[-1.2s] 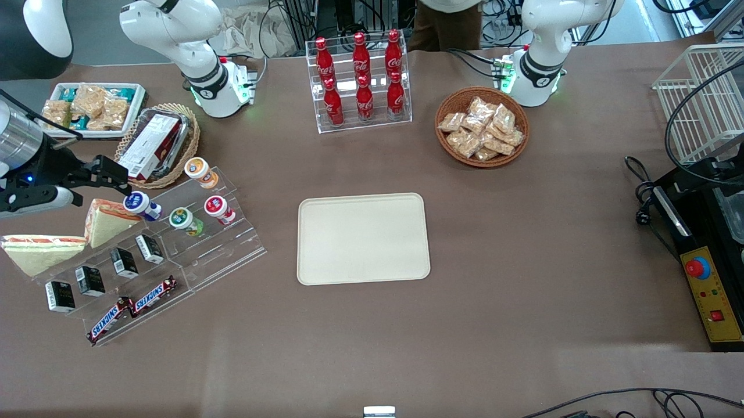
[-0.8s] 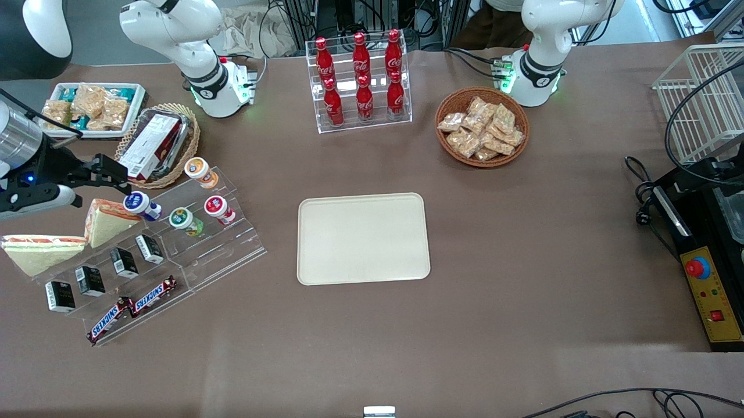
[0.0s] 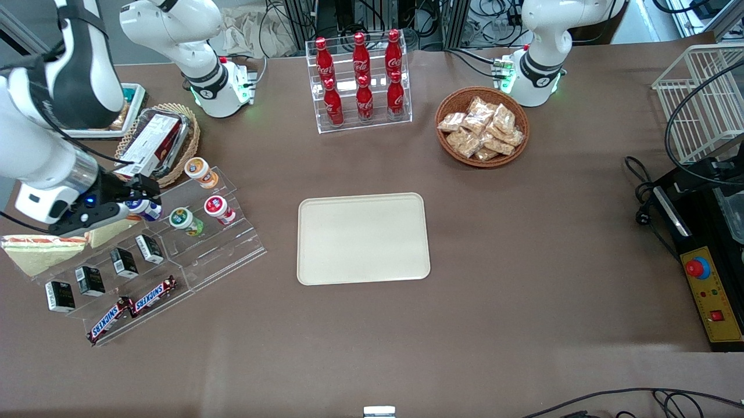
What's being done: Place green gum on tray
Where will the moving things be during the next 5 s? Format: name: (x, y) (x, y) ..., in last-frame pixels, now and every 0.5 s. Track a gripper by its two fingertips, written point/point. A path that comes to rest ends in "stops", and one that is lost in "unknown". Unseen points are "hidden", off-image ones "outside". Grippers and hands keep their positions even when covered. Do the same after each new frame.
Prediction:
green gum bottle: (186, 221) (186, 221) (186, 221) (186, 221) (183, 221) (168, 217) (161, 202) (229, 205) (297, 209) (323, 210) (323, 211)
gripper: (121, 215)/(158, 201) (148, 222)/(181, 210) (162, 224)/(193, 214) (167, 228)/(198, 218) (176, 228)/(195, 221) (147, 225)/(169, 218) (145, 194)/(171, 188) (257, 179)/(281, 180) (303, 207)/(322, 209) (316, 207)/(333, 209) (309, 208)/(337, 212)

